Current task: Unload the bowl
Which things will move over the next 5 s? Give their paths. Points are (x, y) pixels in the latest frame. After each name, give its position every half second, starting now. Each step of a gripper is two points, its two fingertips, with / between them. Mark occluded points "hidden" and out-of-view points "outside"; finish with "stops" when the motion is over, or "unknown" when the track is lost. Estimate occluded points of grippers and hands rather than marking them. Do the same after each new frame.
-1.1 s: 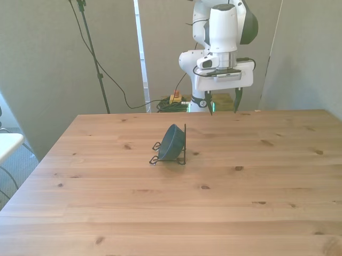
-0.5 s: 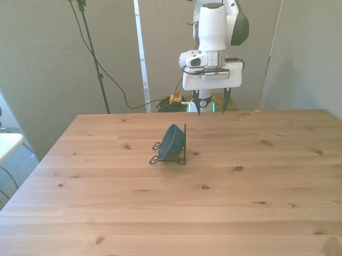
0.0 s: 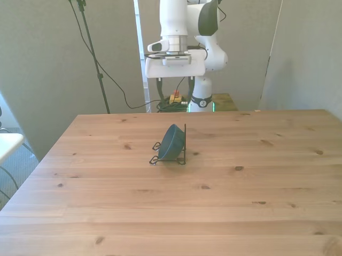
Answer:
blue bowl: (172, 142) (172, 142) (172, 142) (172, 142) (172, 142) (172, 142) (172, 142) (170, 140) (170, 123) (189, 116) (199, 127)
gripper: (162, 103)/(184, 102) (151, 104)/(174, 102) (156, 114)/(178, 107) (161, 127)/(181, 115) (169, 133)/(186, 120) (170, 136)/(185, 123) (176, 134)/(184, 127) (179, 130)/(181, 128) (179, 113)/(179, 113) (197, 103)/(197, 103) (207, 116)/(207, 116)

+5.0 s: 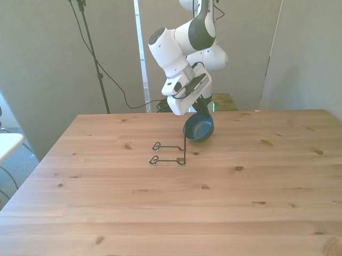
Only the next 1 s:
gripper: (207, 116)/(207, 116) (206, 119)/(206, 119) (203, 124)/(207, 120)

